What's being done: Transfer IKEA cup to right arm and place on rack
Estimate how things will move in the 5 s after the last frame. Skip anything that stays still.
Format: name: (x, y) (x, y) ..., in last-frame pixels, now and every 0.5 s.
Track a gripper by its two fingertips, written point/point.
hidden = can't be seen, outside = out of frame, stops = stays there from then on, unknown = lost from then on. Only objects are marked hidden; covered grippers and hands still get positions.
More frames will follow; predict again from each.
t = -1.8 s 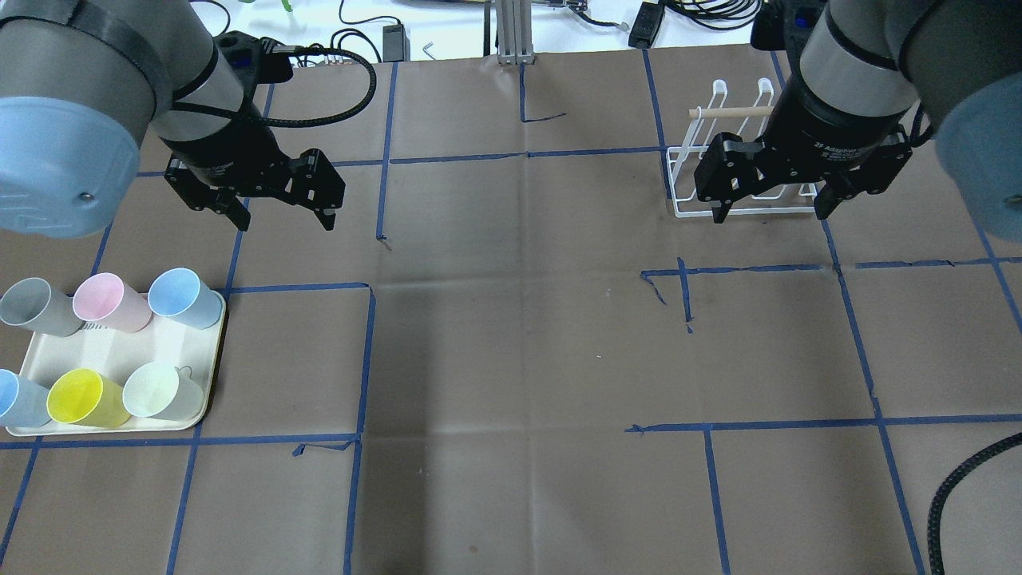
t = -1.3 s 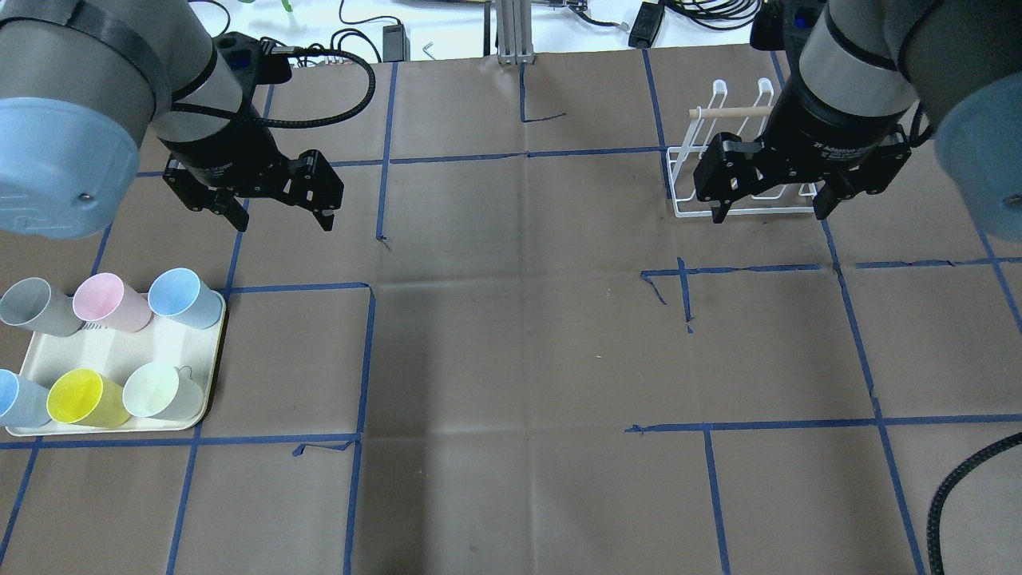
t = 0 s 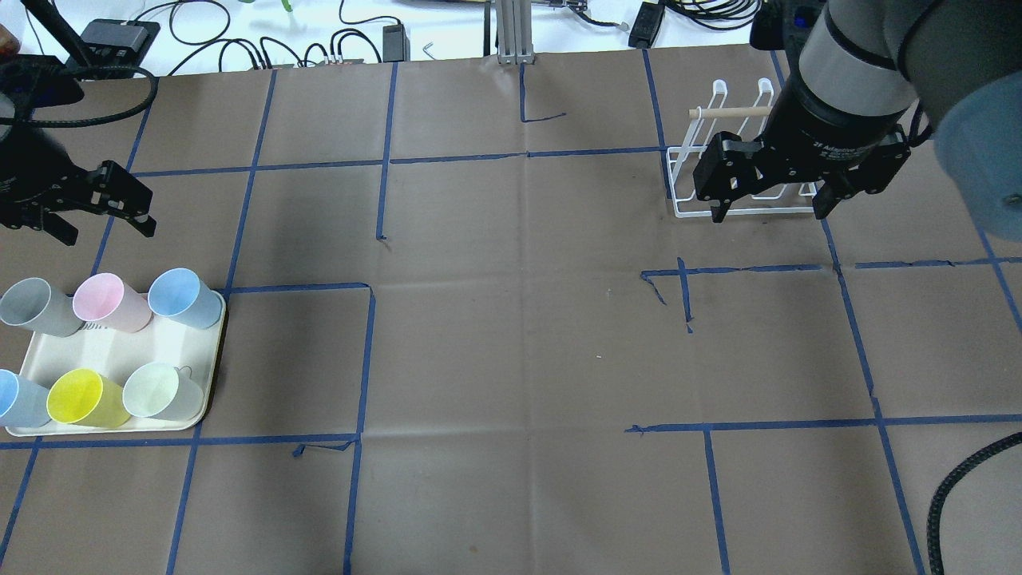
light blue plastic cup: (185, 299) (185, 299) (185, 299) (185, 299) (185, 299) (185, 303) (169, 298) (130, 264) (105, 226) (208, 152) (317, 84)
robot's left gripper: (81, 238)/(154, 230) (93, 256)/(159, 248) (139, 284)/(200, 277) (161, 290)/(218, 284) (169, 298)/(225, 292) (179, 301)/(216, 297) (186, 290)/(188, 290) (150, 261)/(152, 260) (120, 209)/(122, 208) (215, 145)/(216, 145) (314, 72)/(314, 71)
robot's right gripper: (718, 215)/(811, 212) (718, 215)/(810, 212) (718, 214)/(811, 212) (719, 214)/(811, 212) (719, 214)/(812, 212) (717, 210)/(809, 208) (686, 166)/(772, 184) (642, 117)/(708, 163) (592, 126)/(635, 188) (580, 132)/(607, 203) (586, 122)/(608, 194)

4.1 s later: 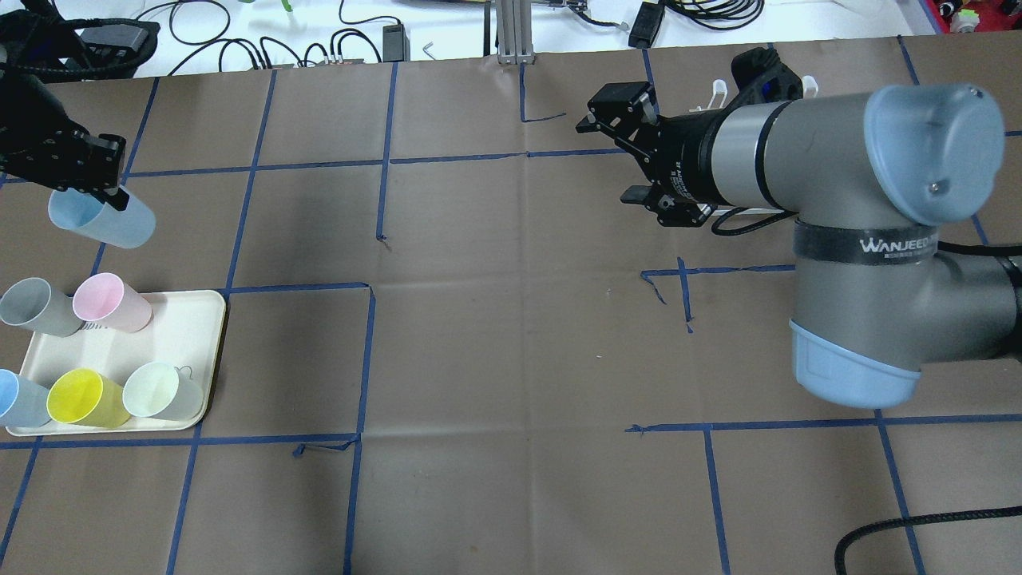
light blue plastic cup: (102, 217) (238, 133) (337, 72) (387, 95) (440, 129) (498, 150) stops
robot's left gripper: (128, 200)/(130, 200) (241, 124)/(242, 123) (331, 66)/(332, 66) (384, 106)/(385, 106) (465, 161)/(465, 162) (496, 174)/(497, 175) stops
robot's right gripper: (585, 127)/(625, 192) (581, 134)/(606, 206) (586, 122)/(608, 194) (579, 142)/(600, 209) (574, 142)/(589, 211) (557, 131)/(569, 202) (540, 120)/(552, 190) (524, 113)/(537, 181) (515, 112)/(529, 180) (501, 116)/(516, 182) (498, 120)/(513, 181)

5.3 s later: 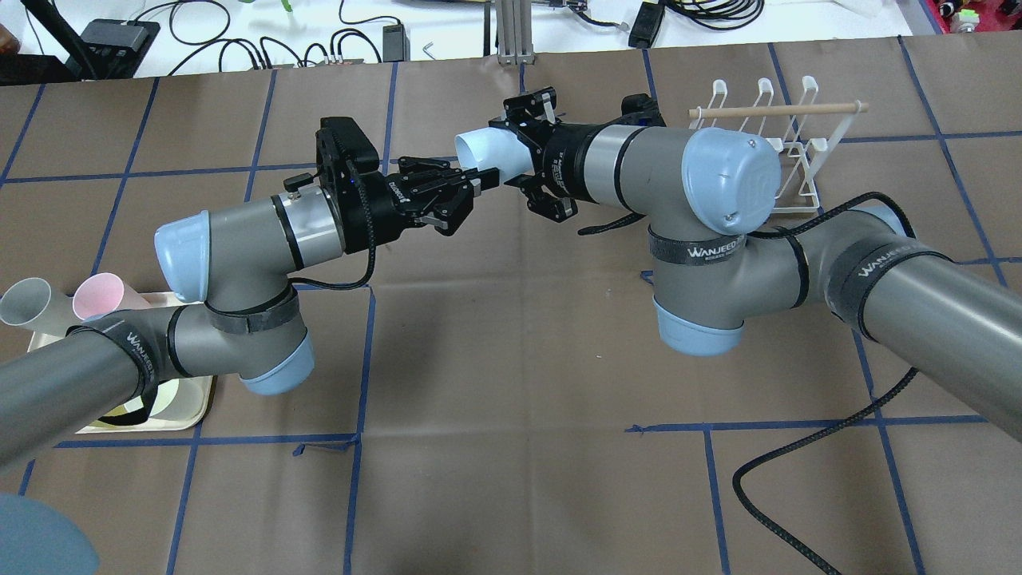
light blue plastic cup: (498, 153) (498, 153) (498, 153) (516, 137) (609, 72) (663, 39) (715, 24) (739, 31) (737, 47) (723, 69) (712, 95)
robot's left gripper: (497, 173)/(498, 174) (493, 168)/(496, 171) (472, 155)/(500, 178) (417, 155)/(454, 180) (372, 133)/(414, 143) (319, 127)/(372, 118) (296, 145)/(364, 133) (242, 175)/(323, 166) (228, 176)/(310, 173) (205, 187)/(284, 186) (115, 244)/(190, 241)
robot's right gripper: (497, 126)/(509, 176) (497, 127)/(509, 177) (499, 125)/(510, 175) (526, 89)/(544, 136) (594, 44)/(625, 77) (646, 11)/(690, 21) outside (731, 11)/(774, 10) (721, 43)/(763, 42) (707, 53)/(748, 51) (700, 55)/(755, 53)

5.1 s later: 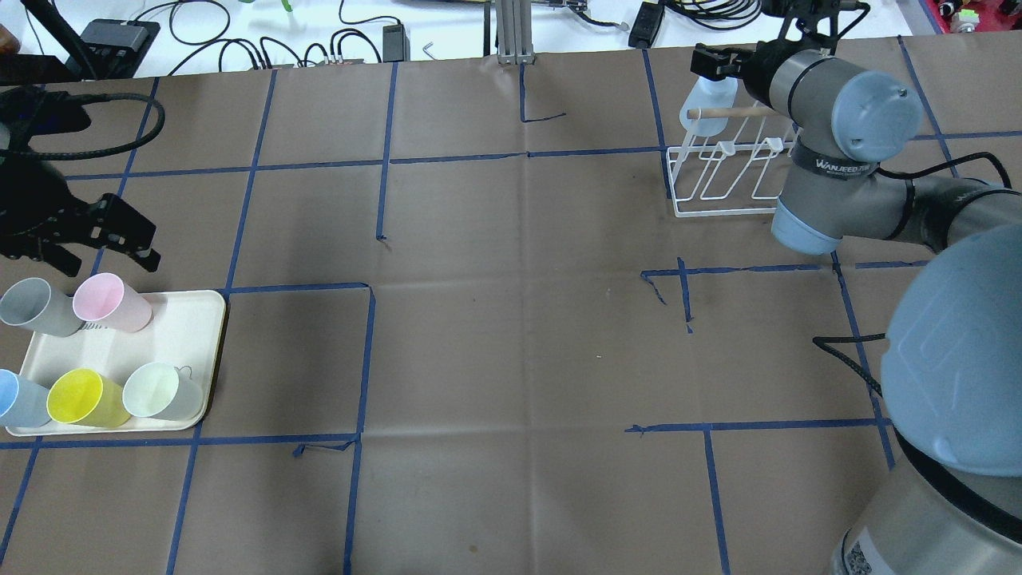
off-white plastic cup: (161, 391) (161, 391) (161, 391) (160, 391) (155, 390) (151, 389) (125, 353) (69, 268) (126, 162) (229, 63) (310, 50)
robot's left gripper: (87, 266)/(161, 261) (59, 329)/(129, 323) (112, 361)/(176, 357) (147, 381)/(205, 377) (142, 390)/(198, 388) (160, 391)/(184, 390) (145, 357)/(146, 357) (68, 263)/(70, 263) (132, 158)/(133, 158) (224, 47)/(225, 47) (308, 52)/(309, 52)
robot's right gripper: (701, 51)/(756, 50) (705, 37)/(763, 34) (704, 19)/(764, 15) (688, 3)/(749, 2) (661, 3)/(717, 24) (643, 16)/(685, 59) (606, 31)/(632, 92) (586, 48)/(600, 115) (583, 53)/(595, 121) stops

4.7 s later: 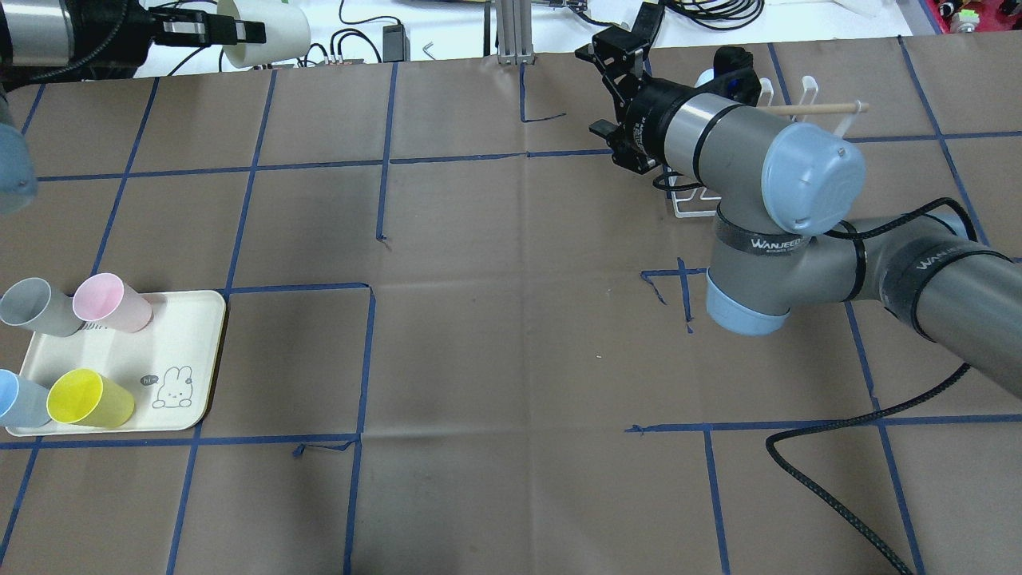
off-white plastic cup: (265, 32) (340, 62) (420, 87) (443, 114) (459, 129) stops
robot's left gripper: (259, 33)/(259, 33) (339, 72)/(340, 72) (416, 106)/(417, 107) (446, 146)/(447, 147) (460, 154)/(461, 155) stops
robot's right gripper: (584, 53)/(596, 121) (584, 56)/(593, 125) (568, 62)/(575, 133) (560, 66)/(567, 137) (528, 83)/(538, 151) (506, 84)/(518, 152) (493, 84)/(506, 153) (485, 82)/(498, 151) (474, 83)/(486, 151) (469, 86)/(481, 154) (466, 91)/(478, 153)

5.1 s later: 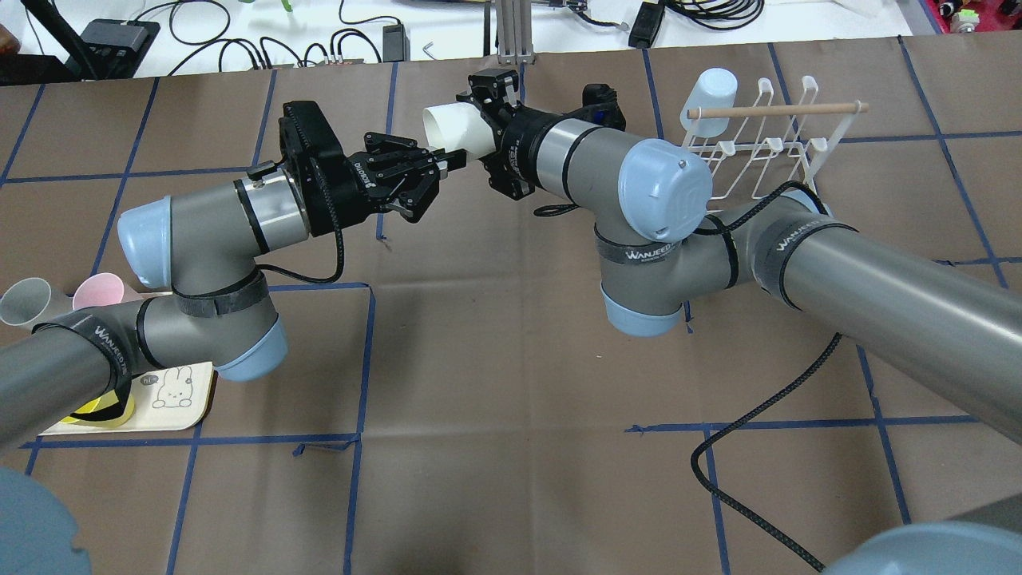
off-white plastic cup: (465, 131) (463, 133) (463, 133) (468, 129) (507, 108) (577, 73) (674, 45) (784, 43) (815, 34) (822, 45) (827, 53)
robot's left gripper: (464, 154)/(465, 155) (462, 150)/(467, 157) (445, 136)/(471, 171) (384, 116)/(420, 157) (332, 96)/(376, 127) (277, 73)/(330, 78) (285, 121)/(348, 118) (249, 183)/(325, 180) (241, 200)/(319, 198) (236, 199)/(314, 196) (232, 197)/(310, 195)
robot's right gripper: (465, 96)/(475, 148) (463, 99)/(472, 146) (463, 99)/(472, 145) (463, 98)/(472, 144) (496, 75)/(503, 122) (585, 27)/(601, 67) outside/(707, 19) (752, 5)/(793, 5) (790, 5)/outside (811, 19)/(852, 11) (801, 39)/(840, 32)

